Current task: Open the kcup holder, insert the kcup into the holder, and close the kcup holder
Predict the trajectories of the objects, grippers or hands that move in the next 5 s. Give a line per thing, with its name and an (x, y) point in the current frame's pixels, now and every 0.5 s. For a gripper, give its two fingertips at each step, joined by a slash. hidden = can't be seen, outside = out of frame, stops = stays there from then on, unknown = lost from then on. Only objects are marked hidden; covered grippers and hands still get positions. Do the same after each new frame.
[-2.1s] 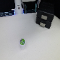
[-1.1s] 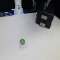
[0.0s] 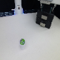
black k-cup drawer with silver handle: (45, 16) (45, 16) (45, 16) (45, 16) (45, 16) (45, 16) (45, 17) (44, 19) (44, 20) (43, 21) (43, 22)
robot gripper with teal fingertips: (42, 11)/(50, 13) (42, 15)/(50, 18) (41, 17)/(48, 20) (41, 18)/(48, 20) (41, 18)/(47, 20) (41, 19)/(47, 21) (40, 21)/(46, 23) (39, 23)/(46, 26) (39, 26)/(46, 29) (38, 28)/(45, 31) (36, 30)/(45, 34)

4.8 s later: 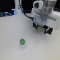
white k-cup with green lid: (22, 44) (22, 44) (22, 44) (22, 44) (22, 44) (22, 44) (22, 44) (22, 44) (22, 44) (24, 42) (27, 38)
robot gripper with teal fingertips: (37, 29)/(45, 33) (36, 30)/(45, 35) (31, 32)/(40, 39) (27, 33)/(33, 44) (23, 35)/(27, 48) (22, 39)/(25, 51) (22, 40)/(24, 51) (22, 40)/(24, 50) (22, 41)/(23, 49) (23, 39)/(25, 46) (26, 35)/(28, 42)

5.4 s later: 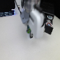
white k-cup with green lid: (29, 34) (35, 26) (41, 18) (46, 14) (47, 13) (46, 15) (46, 14) (47, 13) (46, 14) (46, 14) (46, 15)
robot gripper with teal fingertips: (28, 31)/(31, 38) (34, 23)/(37, 28) (39, 15)/(44, 19) (43, 12)/(48, 14) (45, 12)/(50, 13) (44, 13)/(49, 15) (44, 13)/(49, 14) (44, 12)/(49, 13) (44, 12)/(49, 14) (44, 13)/(49, 14) (43, 14)/(48, 15)

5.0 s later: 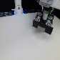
white k-cup with green lid: (45, 15) (45, 15) (44, 15) (44, 17) (44, 19) (43, 20) (43, 20) (43, 20) (43, 20) (43, 20) hidden
robot gripper with teal fingertips: (43, 14)/(48, 16) (43, 14)/(48, 15) (42, 14)/(47, 15) (42, 15)/(47, 17) (42, 18)/(47, 20) (41, 17)/(48, 19) (42, 15)/(51, 18) (40, 18)/(50, 20) (38, 20)/(49, 23) (37, 28)/(49, 32) (37, 32)/(48, 34)

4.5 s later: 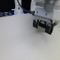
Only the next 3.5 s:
black k-cup drawer with silver handle: (43, 22) (43, 22) (44, 22) (44, 21) (44, 19) (45, 17) (45, 16) (45, 16)
robot gripper with teal fingertips: (37, 28)/(49, 32) (37, 32)/(48, 34) (38, 32)/(47, 32) (40, 29)/(49, 28) (43, 25)/(50, 24) (45, 23)/(51, 21) (46, 20)/(51, 18) (47, 18)/(53, 16)

